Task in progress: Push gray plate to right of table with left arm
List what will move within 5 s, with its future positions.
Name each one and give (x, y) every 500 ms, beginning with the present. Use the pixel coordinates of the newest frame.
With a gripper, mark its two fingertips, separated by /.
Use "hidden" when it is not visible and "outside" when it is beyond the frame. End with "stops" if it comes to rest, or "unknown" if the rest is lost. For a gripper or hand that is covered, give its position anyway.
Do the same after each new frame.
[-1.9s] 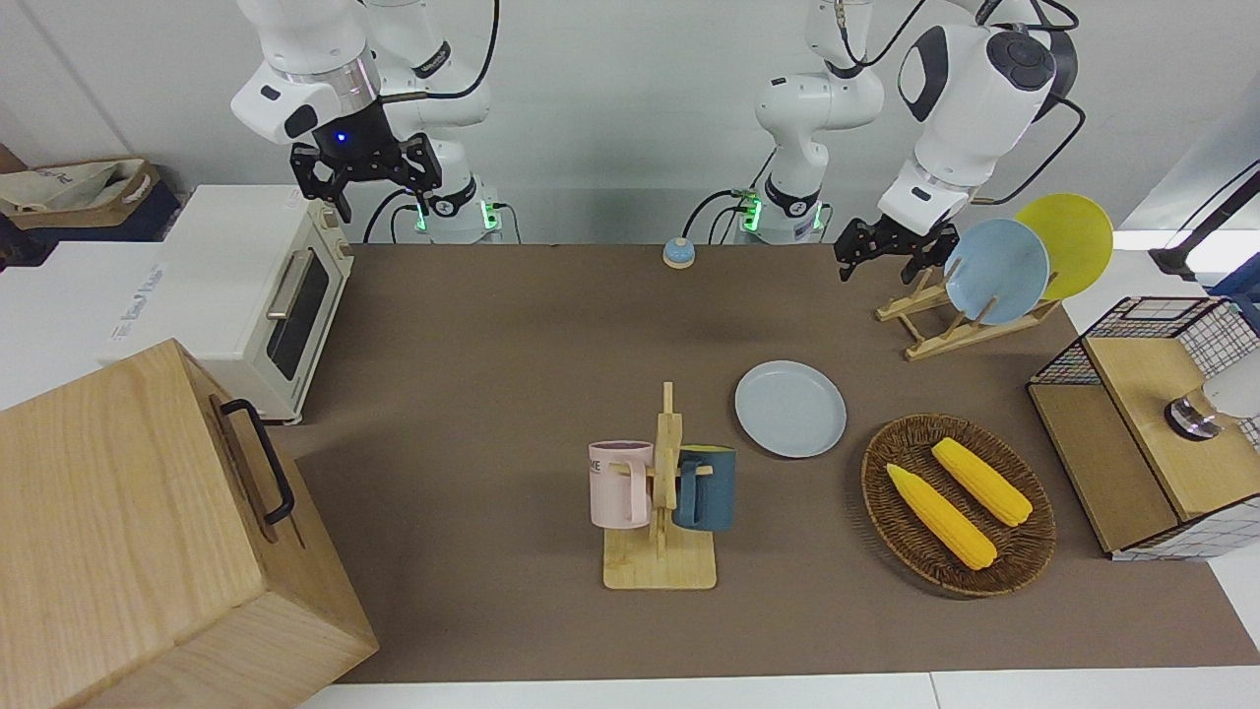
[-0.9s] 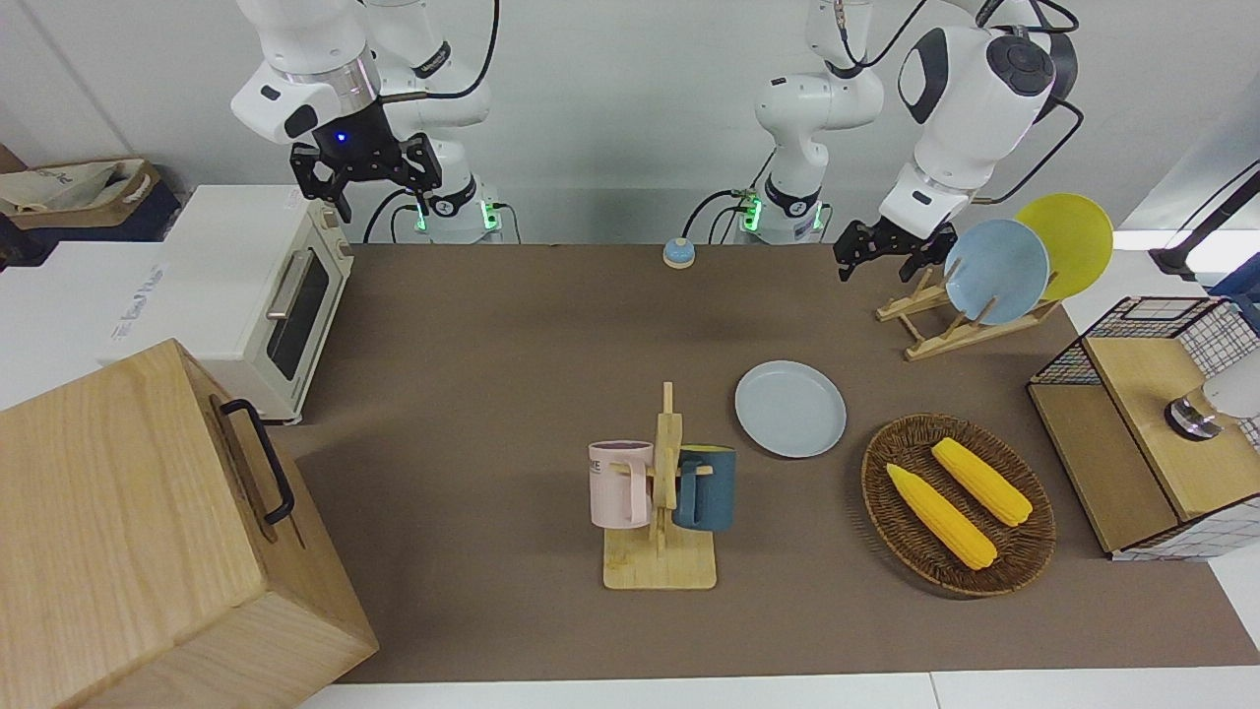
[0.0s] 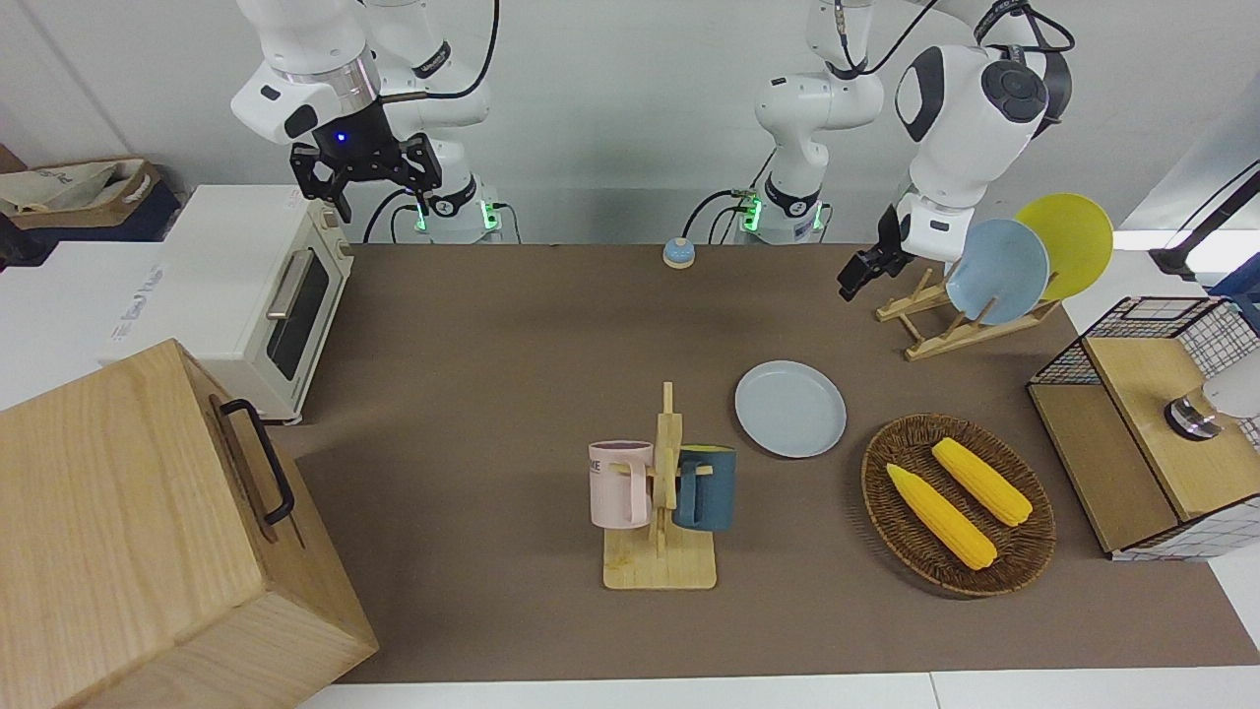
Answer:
gray plate: (790, 408) (790, 408) (790, 408) (790, 408) (790, 408) (790, 408) (790, 408) (788, 408) (768, 405) (743, 402) (710, 398)
robot's left gripper: (847, 296)/(888, 273) (832, 316)/(869, 290) (817, 339)/(849, 311) (808, 354)/(833, 324) (802, 363)/(825, 333) (789, 375)/(811, 346) (785, 382)/(806, 354) (790, 378)/(798, 367) (795, 377)/(797, 375) (778, 374)/(780, 373) (732, 365)/(733, 364)

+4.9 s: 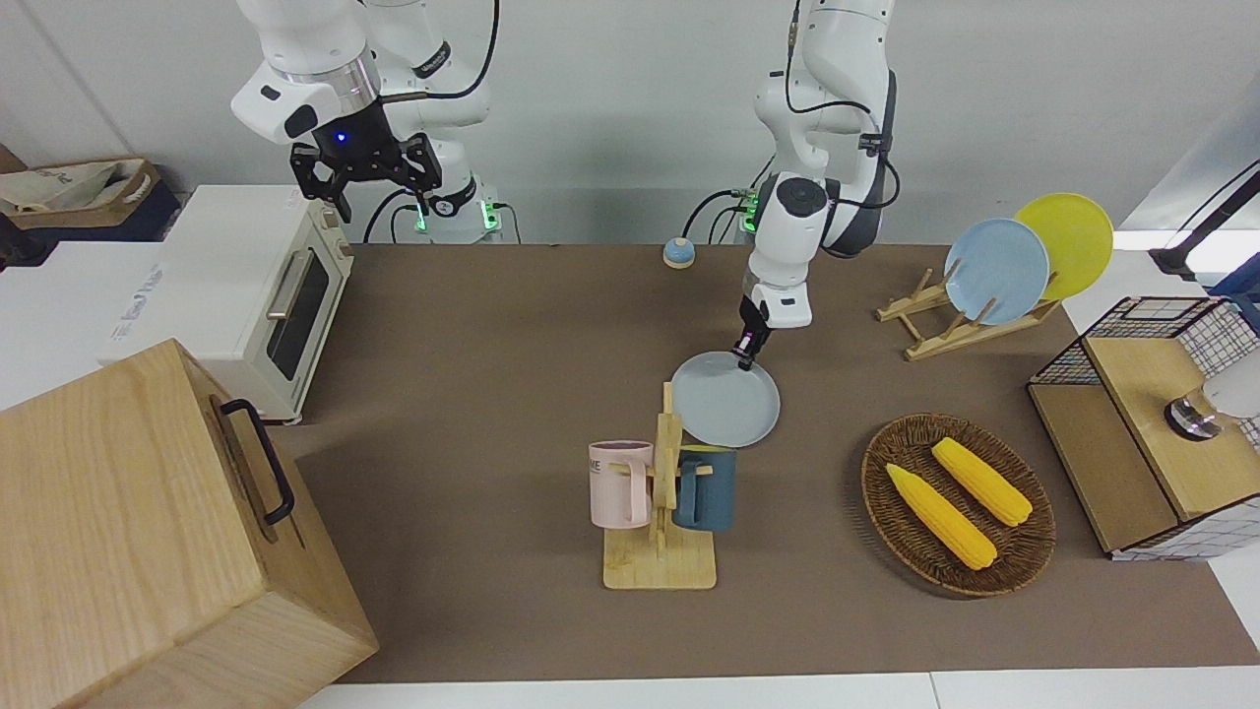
gray plate: (724, 400) (670, 392) (614, 390) (572, 388) (537, 377) (513, 368) (490, 368) stops
robot's left gripper: (750, 369)/(751, 367) (692, 360)/(693, 359) (640, 358)/(642, 356) (598, 359)/(599, 358) (565, 347)/(567, 346) (544, 337)/(545, 336) (517, 339)/(519, 338) (517, 339)/(521, 336) (516, 345)/(538, 326) (534, 348)/(567, 316) (581, 358)/(622, 328)

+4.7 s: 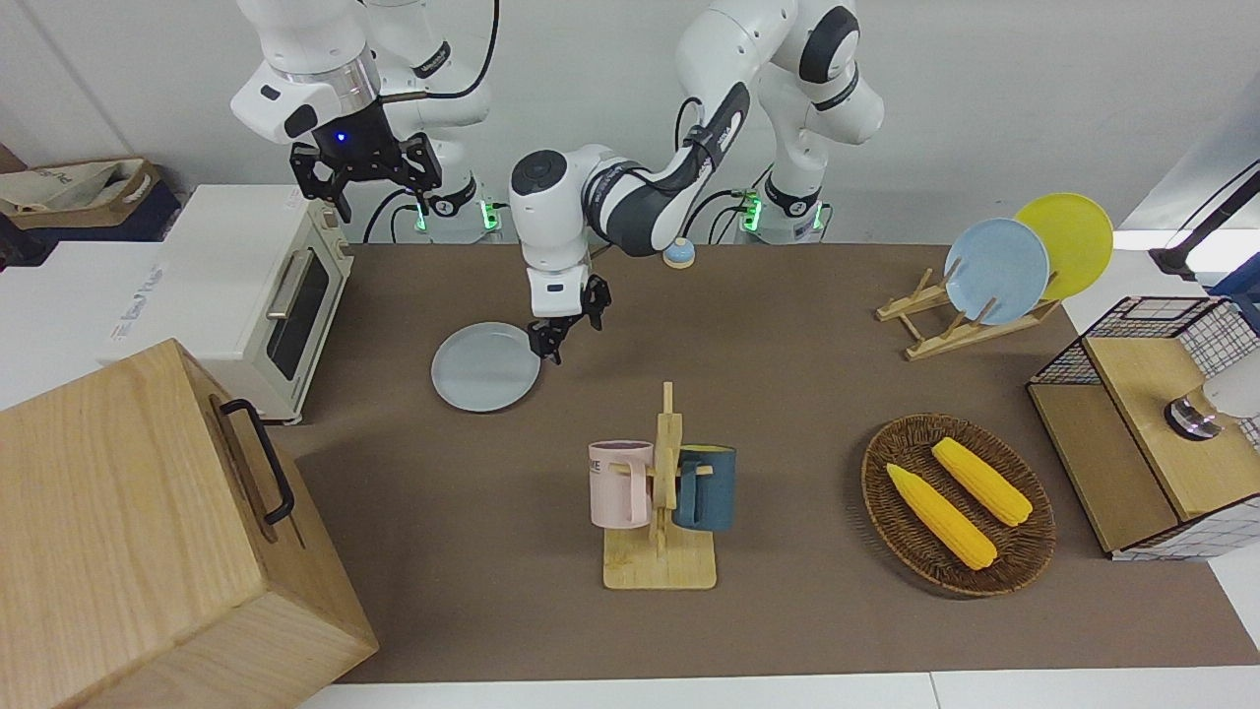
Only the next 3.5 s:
robot's left gripper: (560, 361)/(597, 330) (614, 358)/(658, 328) (718, 326)/(771, 300) (833, 328)/(890, 305) (942, 301)/(1004, 298) (935, 289)/(995, 291) (879, 267)/(937, 268) (866, 270)/(924, 269)

